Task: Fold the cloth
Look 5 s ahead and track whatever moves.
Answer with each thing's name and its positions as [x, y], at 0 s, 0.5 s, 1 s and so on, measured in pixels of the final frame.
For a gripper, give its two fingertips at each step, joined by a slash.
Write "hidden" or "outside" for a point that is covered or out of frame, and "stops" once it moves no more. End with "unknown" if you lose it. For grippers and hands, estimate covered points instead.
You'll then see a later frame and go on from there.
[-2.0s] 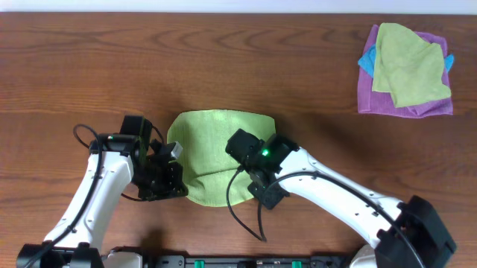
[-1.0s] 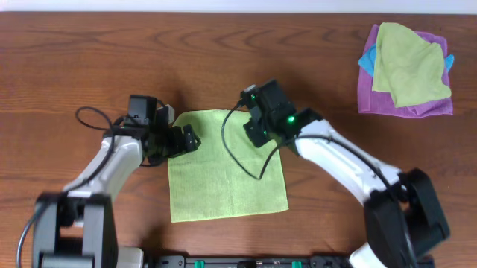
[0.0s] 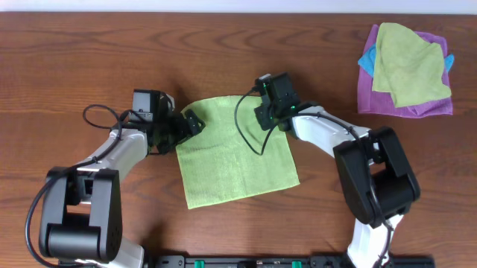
robot's left gripper: [181, 139]/[205, 125] [177, 130]/[201, 116] [176, 131]/[199, 116] [175, 131]/[198, 116] [174, 131]/[198, 116] [173, 132]/[197, 116] [173, 132]/[197, 117] [180, 131]/[203, 116] [186, 119]/[207, 104] [187, 119]/[208, 103] [188, 112]/[202, 97]
robot's right gripper: [267, 111]/[267, 111] [283, 127]/[283, 127] [281, 117]/[281, 117] [281, 115]/[281, 115] [282, 128]/[282, 128] [265, 118]/[294, 113] [290, 104]/[319, 99] [271, 101]/[273, 100] [249, 132]/[249, 132] [246, 140]/[246, 140] [250, 146]/[250, 146]

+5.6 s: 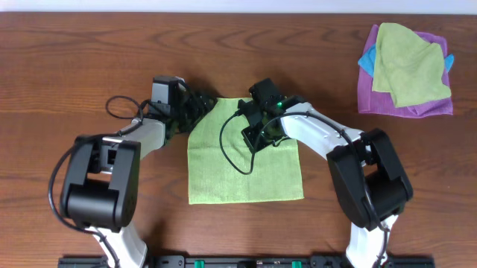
light green cloth: [244, 151] [244, 151] [245, 151] [250, 148] [256, 145] stops
robot's left gripper: [202, 116]/[217, 101] [193, 113]/[209, 96] [169, 112]/[183, 91] [186, 125]/[201, 107] [188, 125]/[208, 109] [206, 186]/[236, 176] [184, 210]/[219, 207] [190, 199]/[221, 195] [210, 187]/[236, 182] [208, 196]/[235, 190] [208, 196]/[235, 191]
robot's right gripper: [249, 146]/[249, 146] [250, 146]/[250, 146] [250, 146]/[250, 146] [252, 146]/[254, 145] [244, 140]/[264, 130] [292, 155]/[312, 149] [300, 181]/[320, 177] [309, 188]/[328, 187] [312, 190]/[331, 190] [315, 192]/[334, 193] [312, 182]/[332, 185]

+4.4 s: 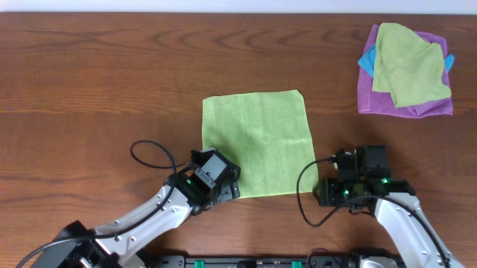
robot's left gripper: [208, 194]/[235, 188] [208, 196]/[235, 191] [208, 196]/[235, 191] [219, 198]/[220, 198] [215, 199]/[237, 194] [205, 217]/[229, 211] [192, 219]/[216, 212] [196, 211]/[220, 203] [197, 207]/[212, 203] [201, 197]/[206, 195] [203, 193]/[204, 193]
robot's right gripper: [314, 191]/[333, 192] [313, 184]/[333, 187] [301, 179]/[316, 181] [308, 183]/[314, 185] [306, 186]/[314, 188] stops

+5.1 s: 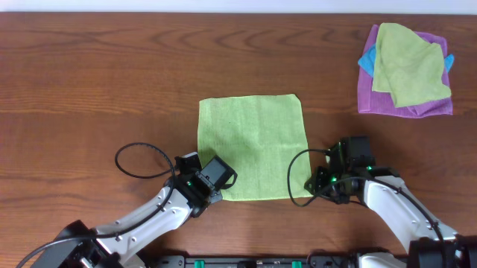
light green cloth: [253, 148] [253, 148] [253, 148] [253, 148] [253, 148] [253, 147] [254, 145] [254, 143] [253, 139] [253, 135] [253, 131]
robot's left gripper: [203, 193]/[204, 193] [203, 197]/[204, 197] [203, 196]/[204, 196] [203, 196]/[203, 196] [202, 196]/[203, 196] [205, 192]/[206, 192] [206, 190]/[206, 190] [210, 179]/[211, 179] [206, 171]/[207, 170] [202, 156]/[203, 156] [206, 147]/[206, 146]
robot's right gripper: [307, 187]/[313, 189] [308, 187]/[313, 189] [306, 188]/[313, 191] [308, 197]/[318, 202] [312, 193]/[313, 193] [313, 193]/[313, 193] [316, 184]/[316, 184] [316, 177]/[316, 177] [299, 157]/[299, 157] [297, 136]/[297, 136] [297, 124]/[297, 124]

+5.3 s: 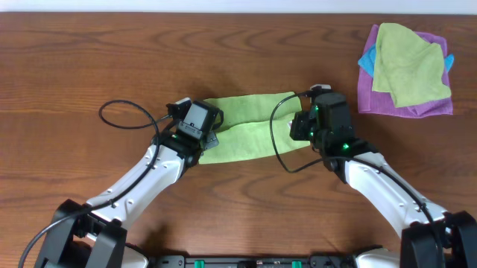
robot's left gripper: [200, 136]/[201, 135] [203, 124]/[204, 124] [199, 110]/[200, 110] [198, 108]/[198, 108] [182, 110]/[209, 100] [180, 122]/[211, 112] [191, 106]/[222, 99] [196, 110]/[225, 103] [197, 108]/[225, 101] [198, 103]/[227, 97] [200, 105]/[224, 100]
robot's right gripper: [297, 115]/[297, 115] [300, 107]/[300, 107] [303, 100]/[303, 100] [302, 99]/[302, 99] [294, 95]/[316, 96] [288, 106]/[320, 104] [289, 99]/[315, 94] [294, 99]/[307, 95] stops

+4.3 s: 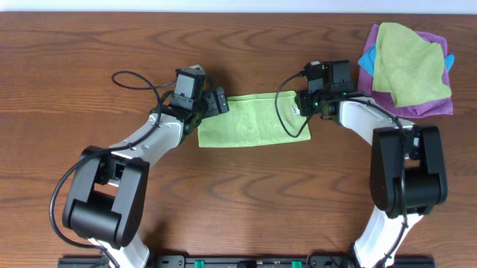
robot's left gripper: [198, 103]/[226, 97] [200, 104]/[225, 99] [204, 108]/[220, 105] [210, 107]/[211, 106] [205, 105]/[206, 105] [205, 98]/[205, 98] [205, 98]/[205, 98] [204, 98]/[205, 98] [197, 100]/[198, 100] [197, 100]/[199, 99] [187, 102]/[208, 97]
robot's right gripper: [296, 99]/[305, 97] [296, 99]/[305, 97] [296, 97]/[304, 96] [296, 97]/[304, 96] [296, 98]/[304, 96] [296, 98]/[303, 96] [297, 97]/[297, 97] [293, 95]/[293, 95] [293, 86]/[293, 86] [297, 86]/[297, 86] [284, 89]/[311, 83]

